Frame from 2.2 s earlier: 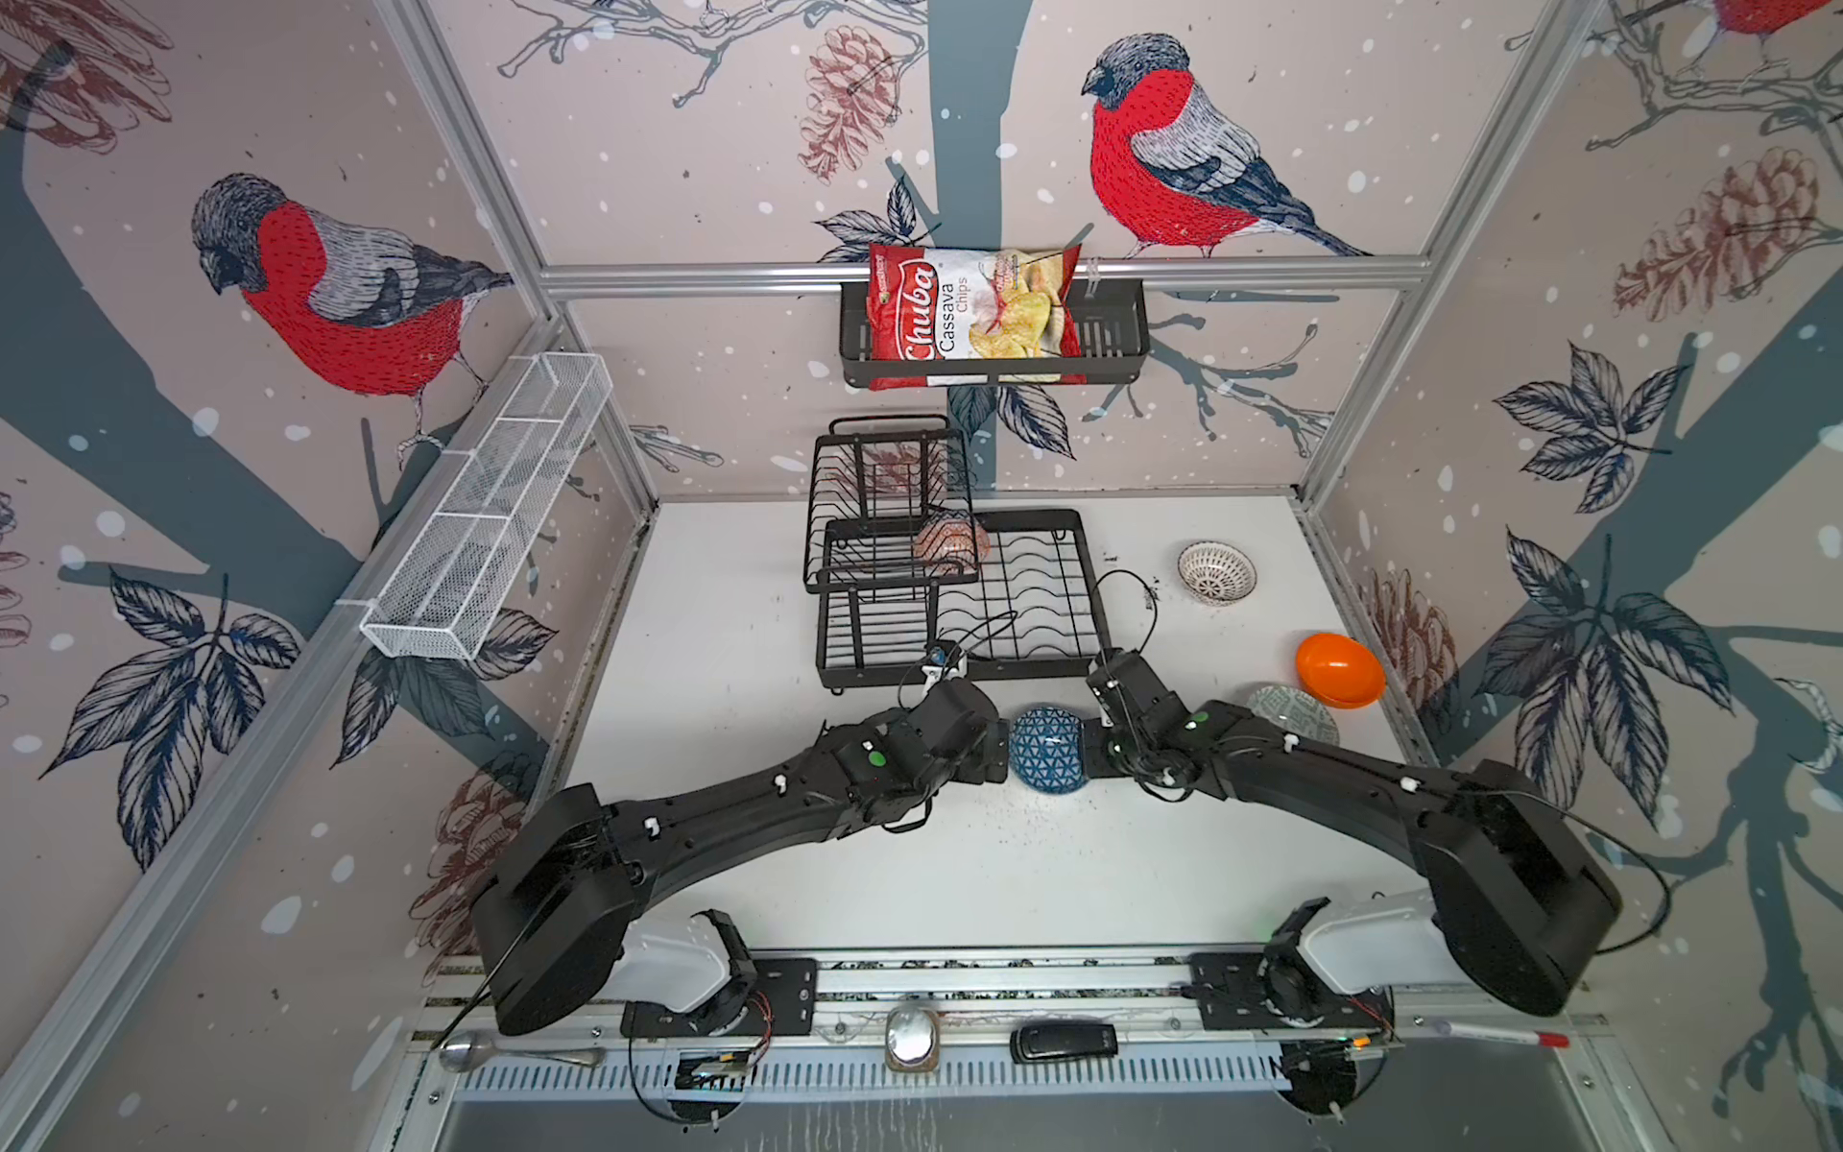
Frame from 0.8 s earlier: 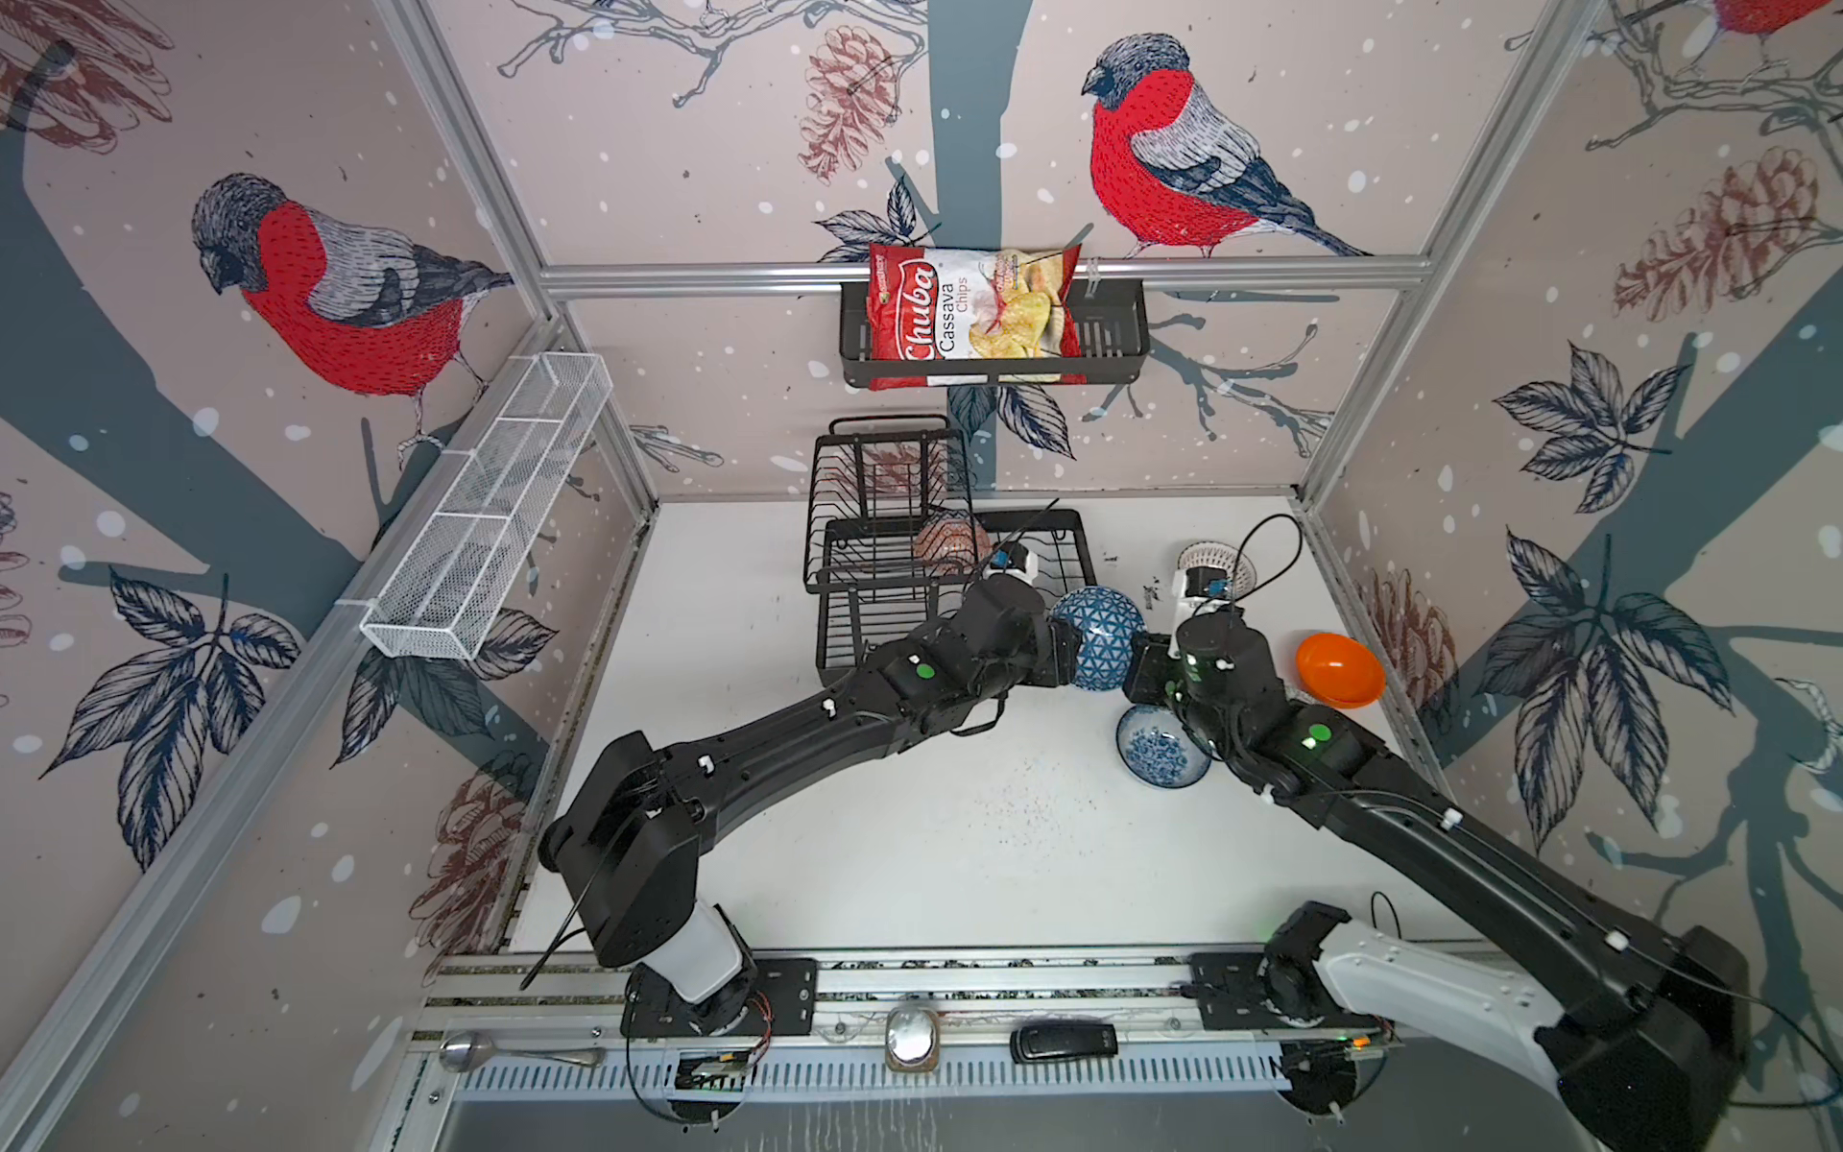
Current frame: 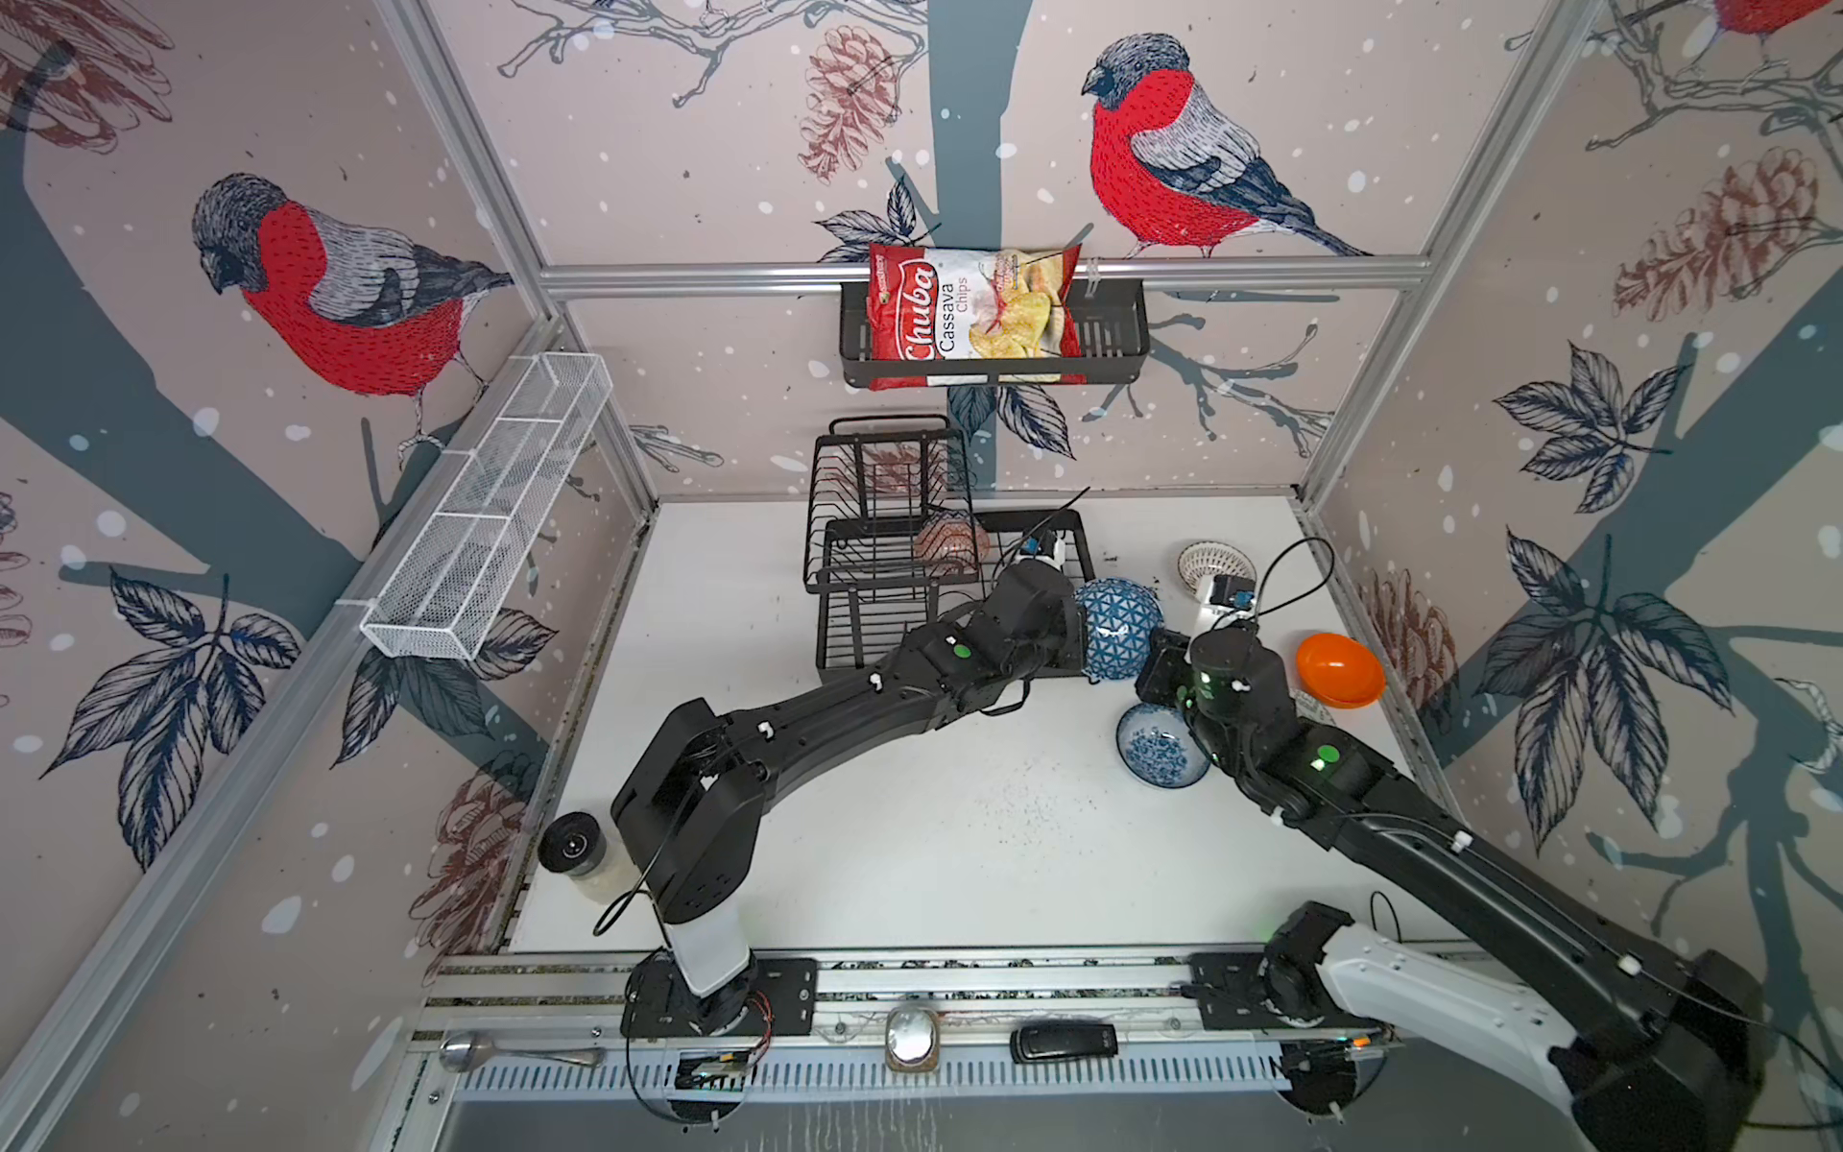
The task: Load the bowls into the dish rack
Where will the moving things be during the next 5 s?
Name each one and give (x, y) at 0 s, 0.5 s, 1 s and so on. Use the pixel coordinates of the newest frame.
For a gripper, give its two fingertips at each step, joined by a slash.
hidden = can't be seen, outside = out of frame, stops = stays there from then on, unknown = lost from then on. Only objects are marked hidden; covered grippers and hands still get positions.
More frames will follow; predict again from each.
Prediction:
dark blue geometric-patterned bowl: (1117, 628) (1114, 585) (1108, 526) (1101, 467) (1098, 451) (1088, 455) (1066, 459) (1054, 444) (1055, 421) (1063, 413) (1080, 420)
robot's left gripper: (1074, 617)/(1079, 617) (1071, 578)/(1077, 578) (1059, 505)/(1066, 505) (1048, 454)/(1055, 454) (1043, 436)/(1050, 435) (1044, 448)/(1051, 448) (1024, 457)/(1031, 456) (1015, 450)/(1022, 450) (1006, 440)/(1052, 439) (973, 458)/(1059, 458) (949, 452)/(1033, 462)
robot's right gripper: (1154, 632)/(1160, 633) (1150, 593)/(1181, 604) (1160, 490)/(1218, 525) (1168, 426)/(1192, 480) (1139, 391)/(1125, 453) (1123, 381)/(1099, 424) (1092, 407)/(1084, 420) (1081, 405)/(1076, 412) (1085, 389)/(1081, 394) (1099, 379)/(1095, 383) (1106, 398)/(1103, 402)

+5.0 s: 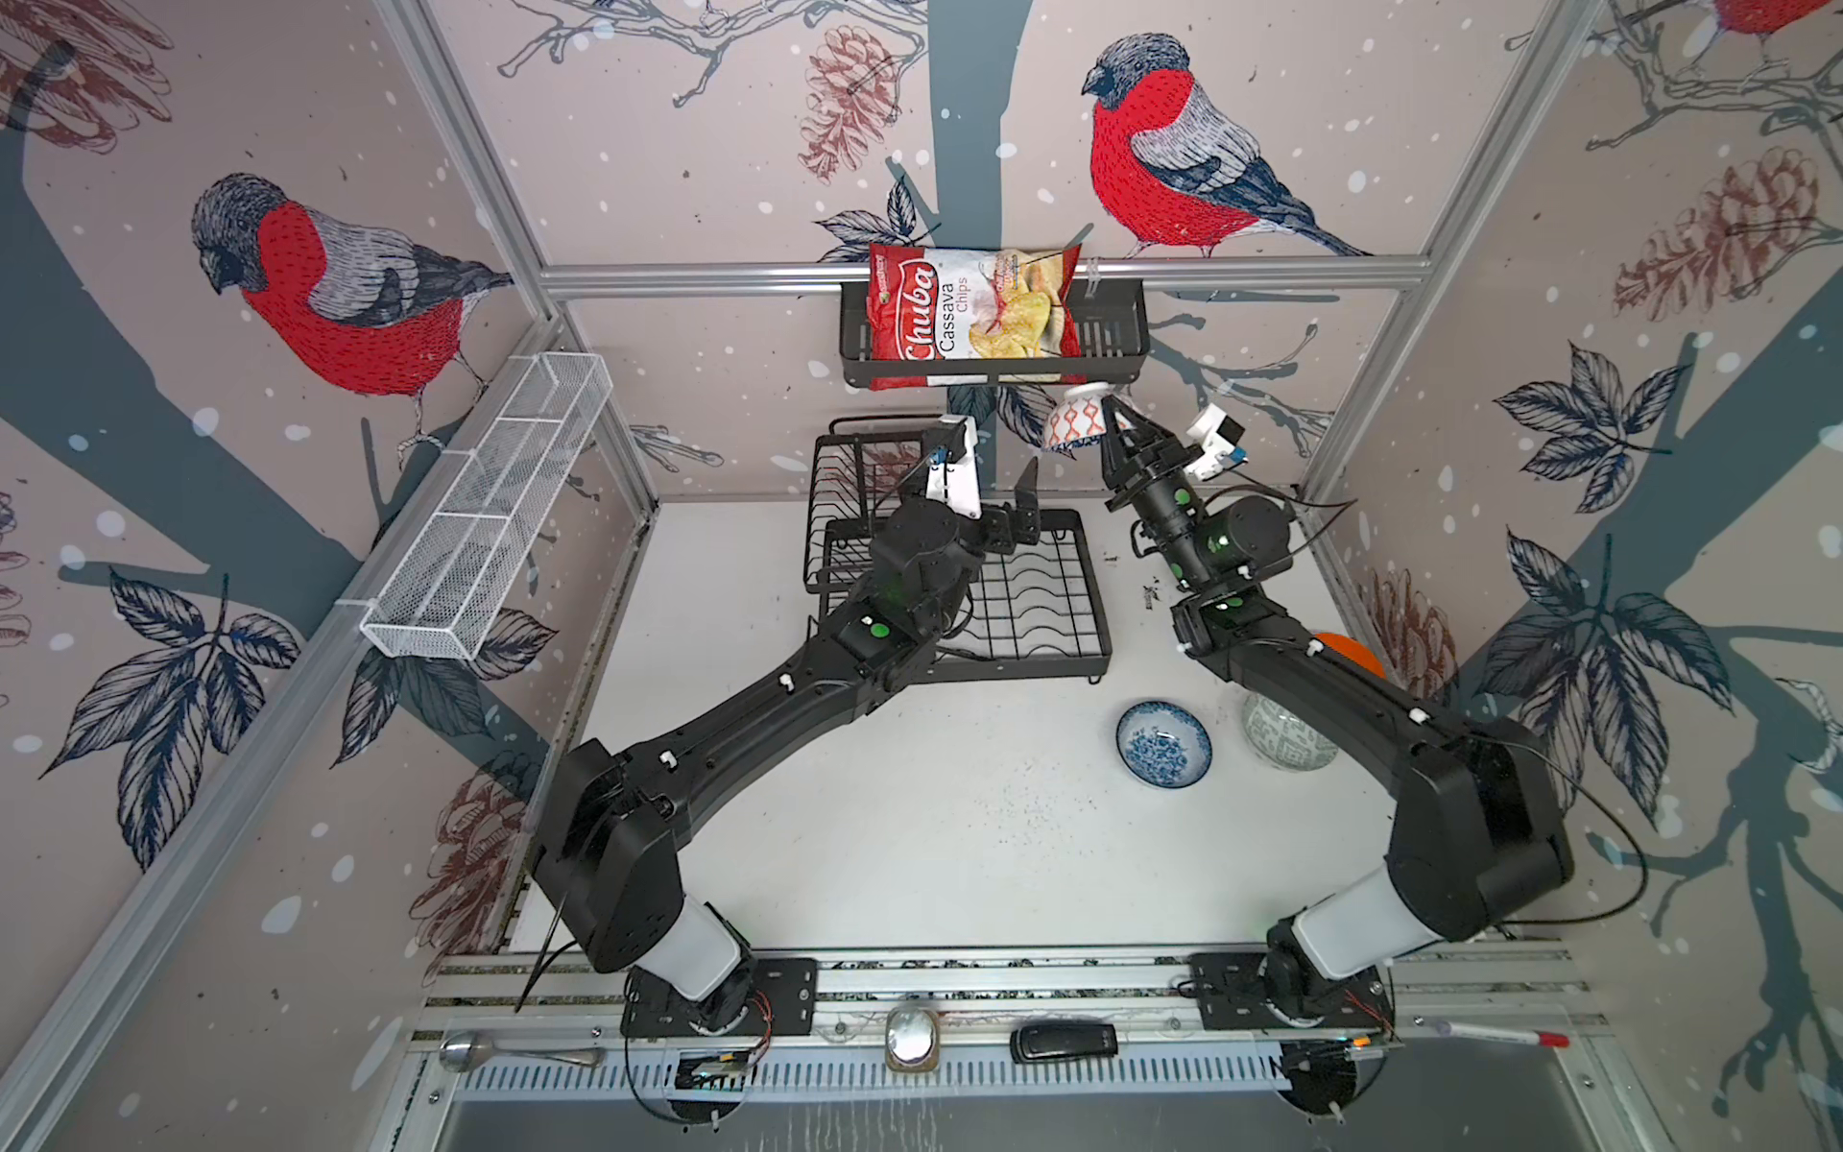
dark blue geometric-patterned bowl: (1080, 420) (1057, 501) (1025, 536) (1007, 547) (990, 558) (975, 567) (966, 572) stops
robot's left gripper: (949, 452)/(1033, 462) (951, 481)/(1028, 502) (920, 505)/(995, 530) stops
robot's right gripper: (1106, 398)/(1103, 402) (1071, 483)/(1069, 486) (1030, 518)/(1030, 520) (994, 541)/(993, 544) (973, 533)/(972, 536) (957, 539)/(957, 542) (942, 542)/(942, 545) (941, 538)/(941, 541) (945, 544)/(945, 548) stops

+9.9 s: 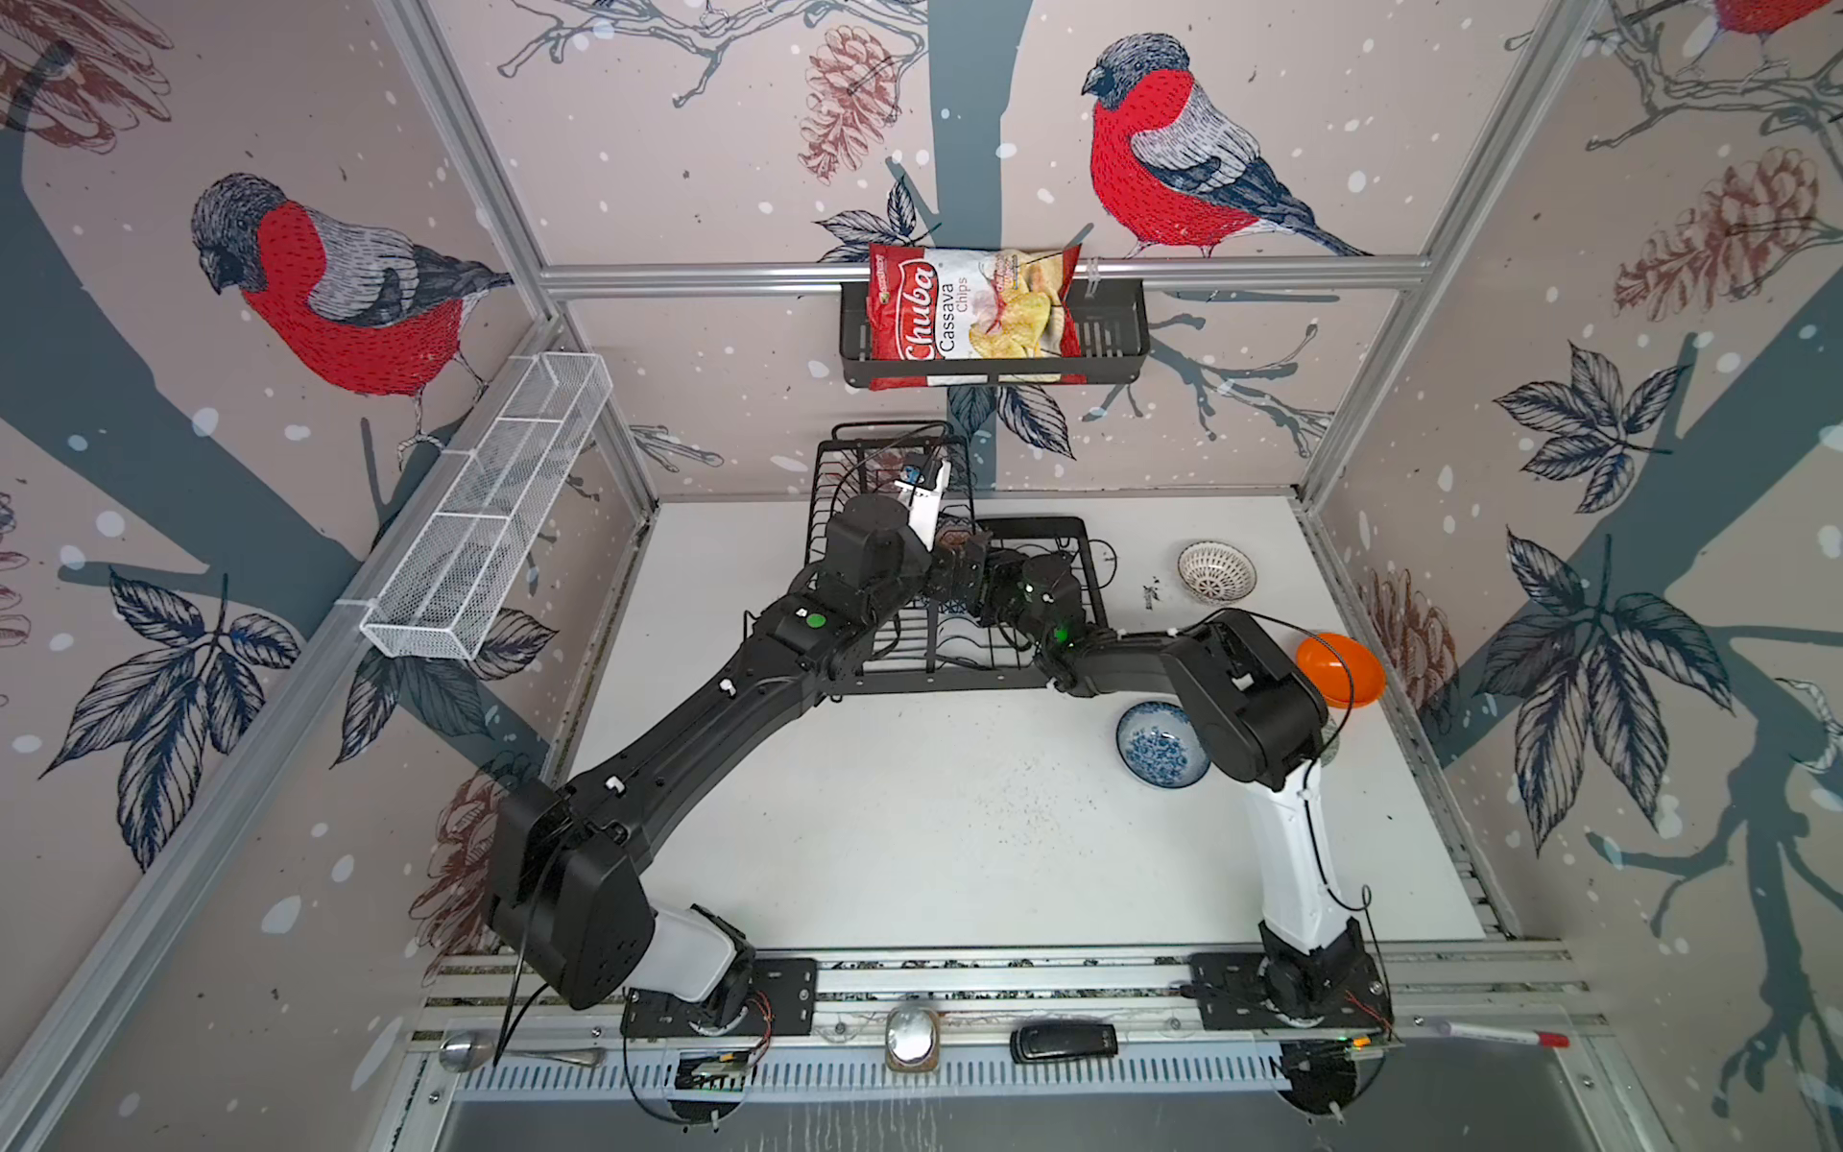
blue and white floral bowl: (1163, 743) (1163, 743) (1163, 743) (1163, 743) (1163, 743) (1163, 743) (1163, 743) (1164, 742) (1166, 741) (1158, 700) (1143, 633)
robot's left gripper: (915, 511)/(987, 536) (915, 511)/(987, 536) (913, 510)/(986, 535) (929, 517)/(1000, 544) (1005, 530)/(1071, 556) (1078, 585)/(1145, 617) (1095, 623)/(1158, 658) (1106, 636)/(1169, 676) (1097, 637)/(1161, 678) (1090, 631)/(1155, 672) (1085, 536)/(1160, 568)
robot's right gripper: (964, 543)/(958, 570) (976, 548)/(969, 583) (1004, 532)/(996, 589) (1064, 502)/(1073, 558) (1175, 610)/(1218, 661) (1186, 703)/(1231, 748) (1187, 751)/(1216, 778) (1191, 763)/(1204, 776) (1187, 763)/(1193, 768) (1190, 714)/(1195, 718) (1163, 599)/(1168, 602)

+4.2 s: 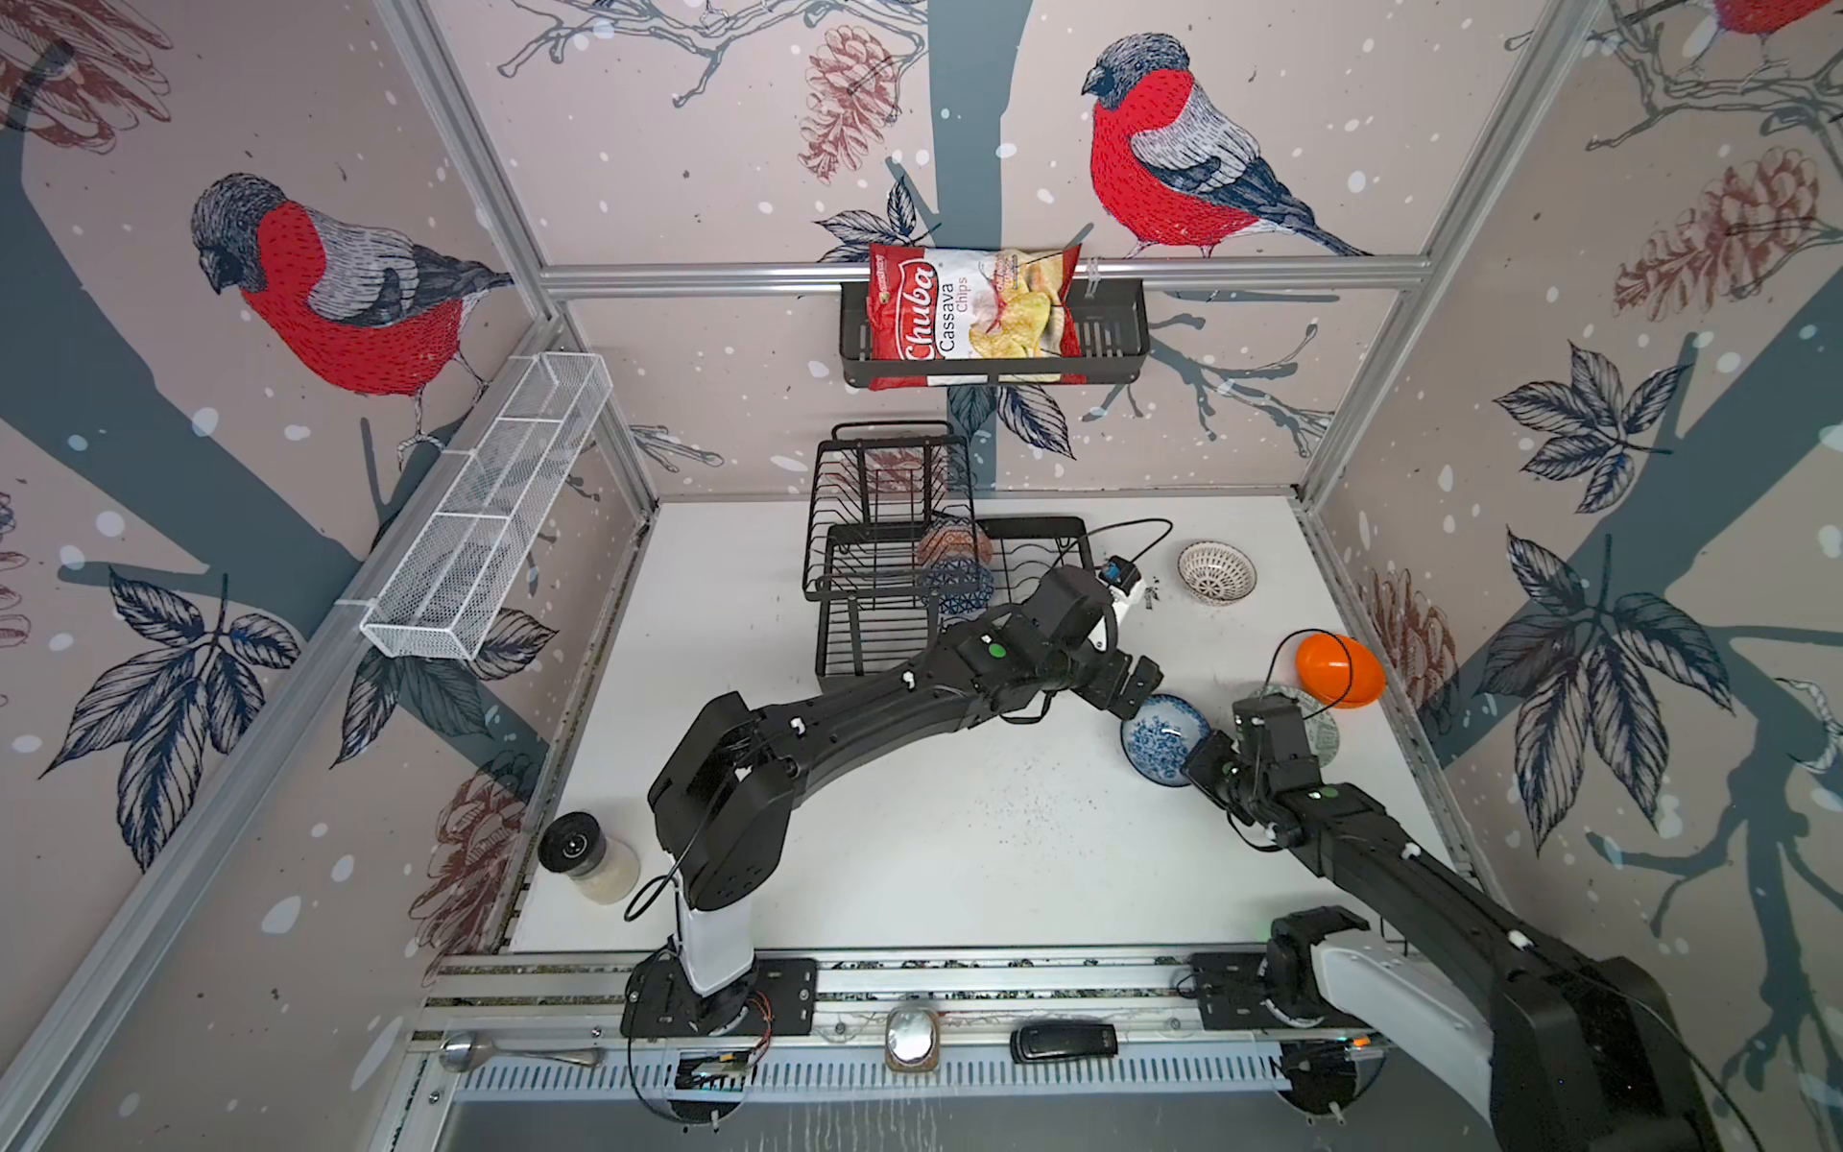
blue and white floral bowl: (1166, 740) (1152, 673) (1137, 606) (1123, 539) (1129, 539) (1102, 525) (1023, 482) (959, 439) stops
robot's left gripper: (1096, 639)/(1160, 680) (1098, 585)/(1168, 623) (1067, 525)/(1138, 549) (1075, 520)/(1114, 531) (1084, 519)/(1094, 521) (1078, 516)/(1087, 518) (956, 473)/(965, 473) (909, 426)/(918, 425) (896, 410)/(906, 410) (914, 420)/(924, 421) (910, 422)/(921, 423)
robot's right gripper: (1189, 757)/(1194, 762) (1191, 675)/(1196, 679) (1141, 577)/(1146, 581) (1145, 552)/(1150, 556) (1149, 552)/(1155, 556) (1128, 531)/(1154, 551) (1103, 487)/(1152, 533) (1056, 386)/(1071, 447) (979, 354)/(974, 422) (973, 349)/(963, 399) (972, 378)/(966, 397)

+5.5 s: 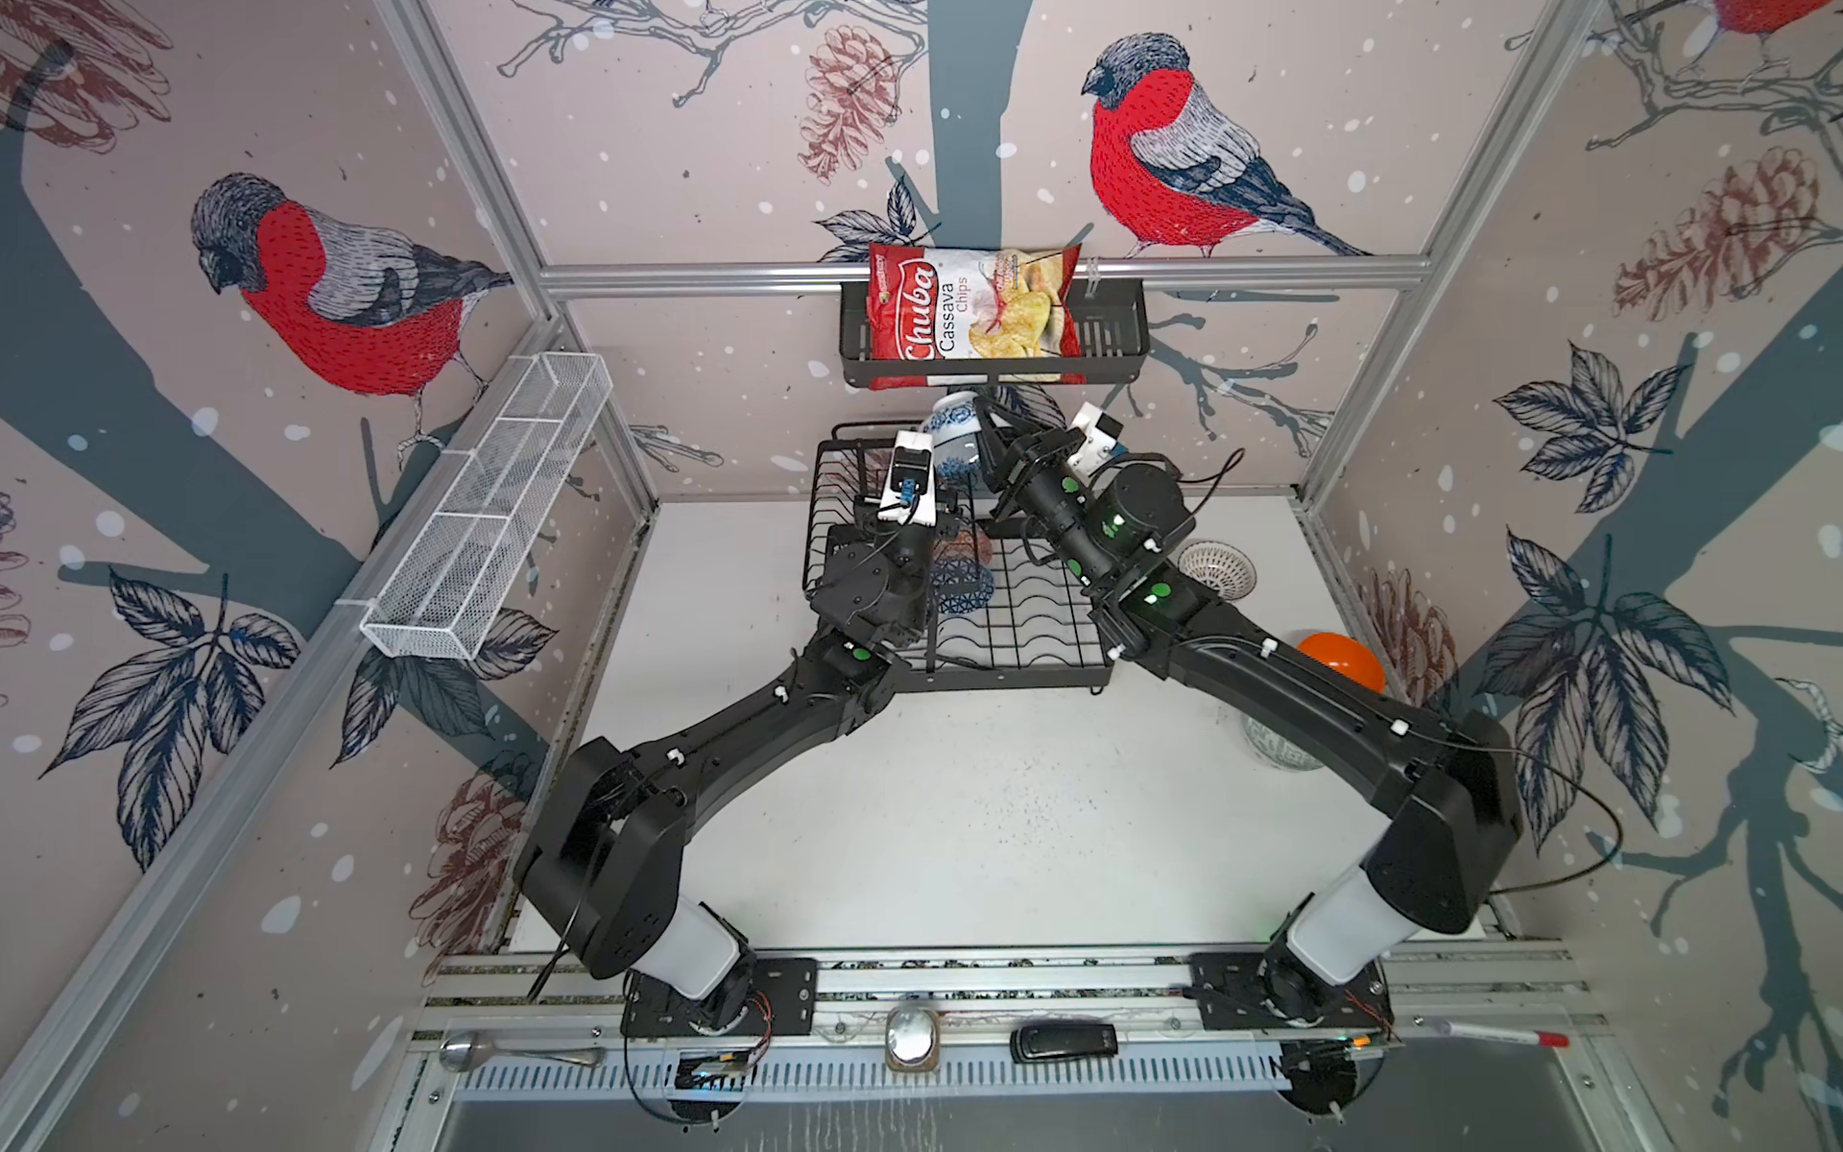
blue and white floral bowl: (959, 435) (968, 409) (982, 399) (1009, 411) (1060, 477) (1064, 545) (1041, 588) (1009, 604) (987, 614) (973, 619) (964, 623)
robot's left gripper: (915, 430)/(925, 431) (910, 421)/(949, 428) (881, 431)/(969, 449) (876, 437)/(968, 461) (891, 479)/(976, 503) (916, 527)/(992, 558) (930, 546)/(1002, 580) stops
robot's right gripper: (979, 399)/(977, 404) (991, 387)/(988, 391) (1010, 374)/(1007, 377) (1037, 396)/(1034, 398) (1090, 452)/(1088, 454) (1073, 539)/(1073, 542) (1044, 570)/(1044, 573) (1008, 575)/(1008, 578) (983, 580)/(983, 584) (961, 578)/(961, 581) (947, 587)/(946, 591)

